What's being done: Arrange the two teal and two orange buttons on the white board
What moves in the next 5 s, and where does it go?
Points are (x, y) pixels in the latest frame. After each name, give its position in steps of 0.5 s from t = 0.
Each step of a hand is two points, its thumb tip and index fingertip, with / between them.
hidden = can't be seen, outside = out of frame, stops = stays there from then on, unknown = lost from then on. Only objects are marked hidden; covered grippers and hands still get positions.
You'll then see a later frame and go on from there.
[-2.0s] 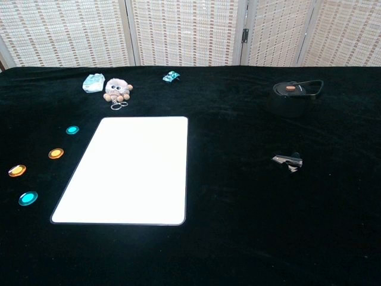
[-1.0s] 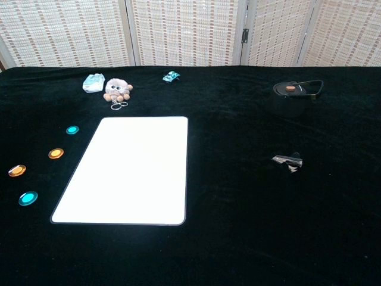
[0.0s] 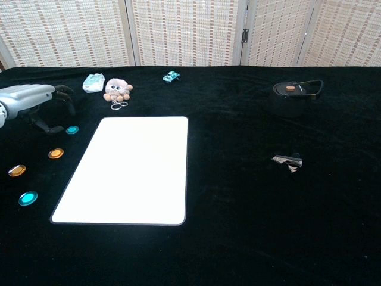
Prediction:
teal round button: (73, 130) (73, 130) (73, 130) (73, 130) (75, 128) (94, 124) (109, 140) (112, 144) stops
robot hand: (63, 128)/(74, 114) (72, 135)/(80, 122) (69, 136)/(75, 126) (70, 135)/(75, 126) (72, 134)/(77, 124) (91, 131)/(97, 120) (103, 140)/(116, 126) (77, 151)/(94, 135) (44, 177)/(63, 162) (32, 202)/(53, 185) (25, 208)/(45, 191)

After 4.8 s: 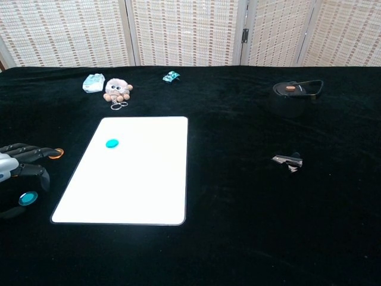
teal round button: (28, 198) (28, 198) (28, 197) (32, 196) (67, 156) (111, 138) (131, 140) (135, 143) stops
robot hand: (25, 209)/(47, 190) (25, 207)/(42, 191) (22, 205)/(38, 189) (25, 203)/(39, 188) (61, 163)/(73, 152) (106, 144)/(116, 134) (125, 144)/(135, 136) (128, 146)/(139, 137) (104, 144)/(116, 133) (68, 145)/(81, 132) (52, 159)/(64, 147)

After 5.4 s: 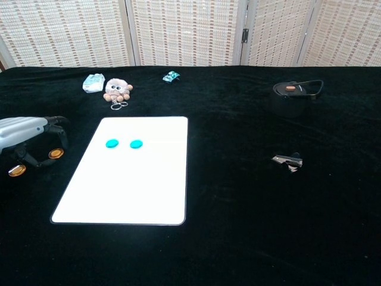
orange round button: (56, 154) (55, 154) (69, 150) (91, 156) (101, 164) (102, 167) stops
orange round button: (17, 170) (17, 170) (17, 170) (17, 170) (17, 170) (17, 170) hidden (17, 170) (17, 171) (17, 171) (32, 164)
robot hand: (55, 160)/(65, 148) (56, 160)/(63, 151) (69, 157)/(78, 148) (91, 163)/(101, 154) (99, 168)/(113, 152) (73, 165)/(92, 143) (30, 169)/(47, 152) (20, 179)/(33, 163) (18, 179)/(30, 165) (15, 177)/(26, 165) (30, 171)/(41, 160)

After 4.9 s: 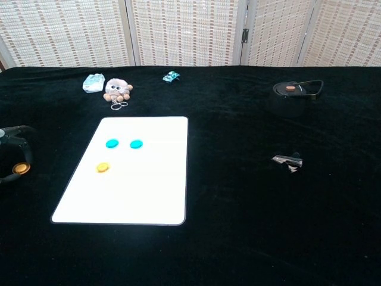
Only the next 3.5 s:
orange round button: (21, 169) (76, 147) (119, 154) (130, 163) (127, 166) (129, 169) stops
robot hand: (20, 175)/(30, 164) (74, 154)/(85, 143) (117, 161)/(128, 151) (128, 170)/(139, 160) (125, 173)/(136, 163) (108, 152)/(124, 133) (81, 122)/(96, 97) outside

